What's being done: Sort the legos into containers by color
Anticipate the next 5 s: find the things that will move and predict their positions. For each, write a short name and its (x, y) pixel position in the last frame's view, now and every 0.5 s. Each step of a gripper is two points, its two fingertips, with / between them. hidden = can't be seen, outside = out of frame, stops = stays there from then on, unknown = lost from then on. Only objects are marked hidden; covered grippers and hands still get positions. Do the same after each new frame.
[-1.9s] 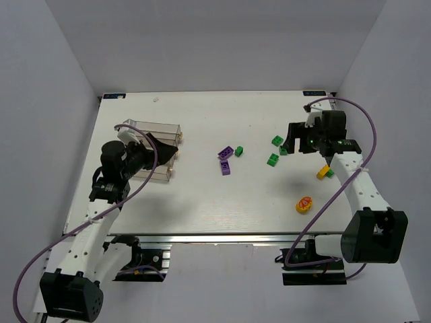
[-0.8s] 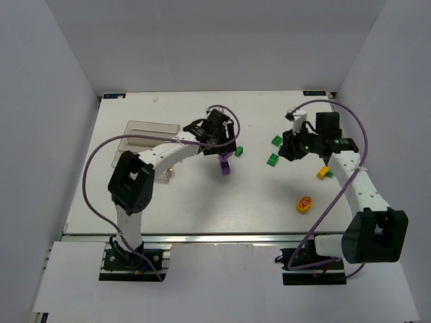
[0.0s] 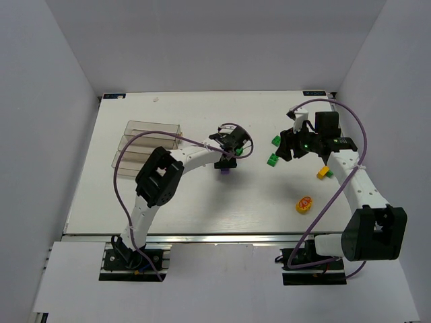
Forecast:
purple lego brick: (225, 167) (186, 163) (156, 166) (154, 168) (154, 169) (154, 169) (154, 169) (154, 169) (154, 169) (153, 170) hidden
purple lego brick: hidden hidden (226, 153) (226, 153) (226, 153) (206, 151) (184, 148) (160, 157) (160, 163) (160, 165) hidden
robot's left gripper: (221, 167)/(228, 167) (194, 139)/(202, 136) (149, 166)/(156, 162) (143, 165)/(158, 157) (140, 158)/(157, 146) (133, 173)/(149, 159) (128, 170)/(143, 156) (128, 167)/(143, 155) (130, 166)/(145, 155) (172, 151)/(174, 151) (220, 158)/(236, 154)
robot's right gripper: (276, 153)/(288, 147) (267, 158)/(267, 158) (248, 154)/(255, 145) (234, 155)/(237, 139) (231, 154)/(224, 138) (227, 160)/(223, 155) (201, 152)/(200, 145) (148, 157)/(151, 150) (149, 164)/(153, 154) (192, 118)/(192, 118) (269, 130)/(283, 128)

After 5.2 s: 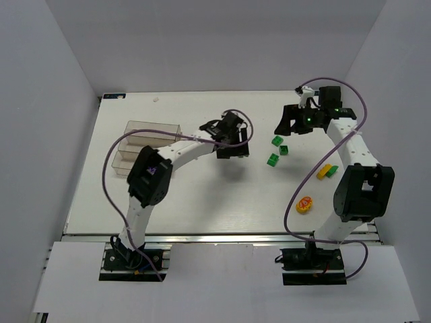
green square lego brick: (241, 152) hidden hidden hidden hidden (156, 150) (156, 150) hidden (156, 150) stops
green square lego brick: (284, 150) (284, 150) (284, 150) (284, 150) (284, 150) (284, 150) (284, 150) (284, 150) (271, 148) (201, 138) (166, 141)
robot's left gripper: (229, 156)/(246, 154) (231, 156)/(243, 157) (237, 150)/(241, 150) (205, 135)/(209, 135) (154, 153)/(157, 151) (148, 151)/(160, 148) (152, 148)/(164, 143) (155, 164)/(170, 156) (157, 168)/(170, 159) (155, 166)/(168, 158) (150, 174)/(163, 165)
robot's right gripper: (275, 132)/(290, 130) (285, 136)/(298, 134) (284, 146)/(294, 143) (284, 148)/(290, 146) (280, 154)/(286, 152) (283, 156)/(291, 152) (288, 154)/(302, 150) (275, 151)/(288, 149) (279, 150)/(285, 149) (205, 136)/(207, 129) (161, 143)/(164, 137)

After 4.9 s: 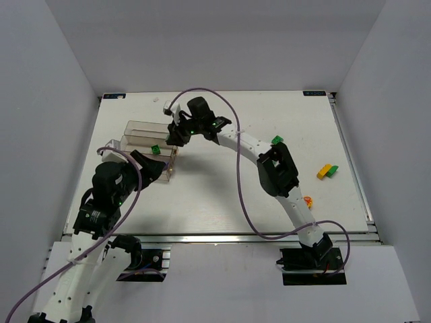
green square lego brick: (170, 141) (156, 143) (167, 149) hidden (169, 150) (169, 150) (169, 150) hidden (169, 150) stops
green square lego brick: hidden hidden hidden (273, 160) (273, 160) hidden hidden hidden hidden (159, 152) (160, 153)
robot's left gripper: (151, 171)/(164, 162) (150, 175)/(164, 166) (161, 166)/(169, 161) (212, 161)/(225, 157) (259, 161)/(275, 167) (265, 157)/(280, 165) (265, 158)/(271, 161) (199, 128)/(207, 126) (150, 155)/(157, 152) (147, 149)/(154, 146) (142, 151)/(157, 144)
robot's right gripper: (166, 143)/(169, 137) (150, 144)/(153, 138) (163, 144)/(166, 139) (263, 118)/(277, 112) (291, 134)/(304, 134) (303, 131)/(316, 132) (305, 137)/(316, 137) (284, 150)/(295, 150) (268, 142)/(284, 142) (267, 144)/(284, 145) (266, 139)/(283, 142)

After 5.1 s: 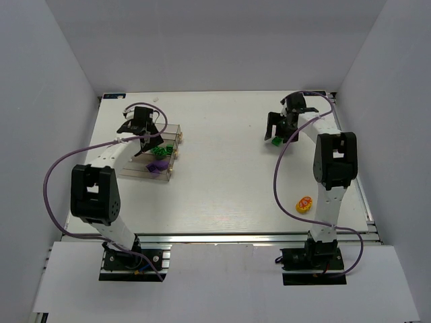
green square lego brick: (277, 141) (252, 135) (227, 129) (186, 135) (162, 143) (165, 151) stops
robot's left gripper: (141, 150)/(156, 143) (129, 146)/(145, 136) (134, 170)/(147, 160) (137, 174)/(149, 164) (137, 178)/(148, 168) (142, 175)/(153, 166) (168, 169)/(170, 167) (172, 163)/(179, 159) (173, 171)/(180, 167) (176, 171)/(183, 167) (177, 168)/(184, 163)
robot's right gripper: (266, 139)/(283, 142) (273, 141)/(280, 142) (244, 138)/(249, 135) (171, 145)/(173, 138) (161, 144)/(165, 137) (161, 145)/(168, 133) (276, 116)/(287, 116) (320, 162)/(337, 156) (335, 166)/(346, 152) (329, 167)/(338, 153) (327, 176)/(336, 162)

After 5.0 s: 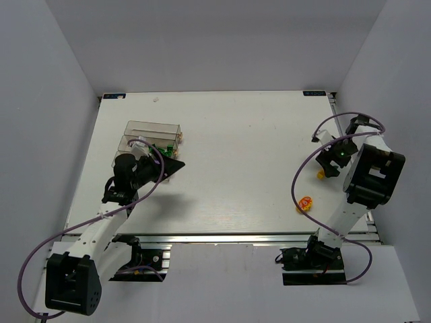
yellow rectangular lego brick: (324, 172) (324, 172) (322, 171) (294, 161) (241, 151) (225, 154) (225, 153) (220, 149) (203, 138) hidden hidden
green curved lego brick: hidden (332, 172) hidden hidden (251, 150) hidden hidden hidden (228, 153) (225, 153) (220, 148)
robot's left gripper: (177, 168)/(184, 163) (177, 166)/(184, 161) (176, 165)/(183, 160) (183, 161)/(190, 156) (212, 153)/(218, 148) (220, 152)/(229, 147) (222, 155)/(229, 152) (220, 155)/(225, 153) (198, 143)/(204, 141) (161, 127)/(167, 122) (159, 128)/(163, 123)
robot's right gripper: (327, 176)/(336, 162) (328, 180)/(336, 167) (328, 178)/(333, 170) (298, 165)/(301, 155) (243, 153)/(243, 143) (229, 158)/(229, 148) (228, 156)/(228, 146) (227, 157)/(227, 147) (228, 160)/(228, 149) (225, 159)/(225, 149) (224, 158)/(224, 148)

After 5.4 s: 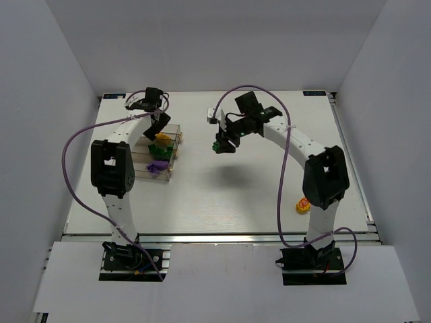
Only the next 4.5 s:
green curved lego brick: (217, 145) (184, 143) (164, 147) stops
yellow oval lego with orange print: (304, 205) (304, 205) (304, 205) (304, 205) (304, 205) (304, 205) (304, 205) (299, 197) (235, 150) (169, 126)
robot's left gripper: (154, 136)/(164, 125) (126, 130)/(136, 116) (110, 168)/(120, 150) (117, 169)/(126, 155) (154, 170)/(162, 165) (159, 172)/(168, 167) (159, 173)/(168, 168) (159, 176)/(168, 171) (157, 176)/(166, 170) (142, 174)/(151, 167)
robot's right gripper: (215, 152)/(216, 142) (181, 146)/(183, 136) (159, 153)/(163, 143) (159, 151)/(163, 140) (231, 152)/(230, 134) (301, 196)/(295, 175) (312, 214)/(304, 195) (306, 209)/(303, 201) (246, 170)/(242, 159) (165, 132)/(168, 122)

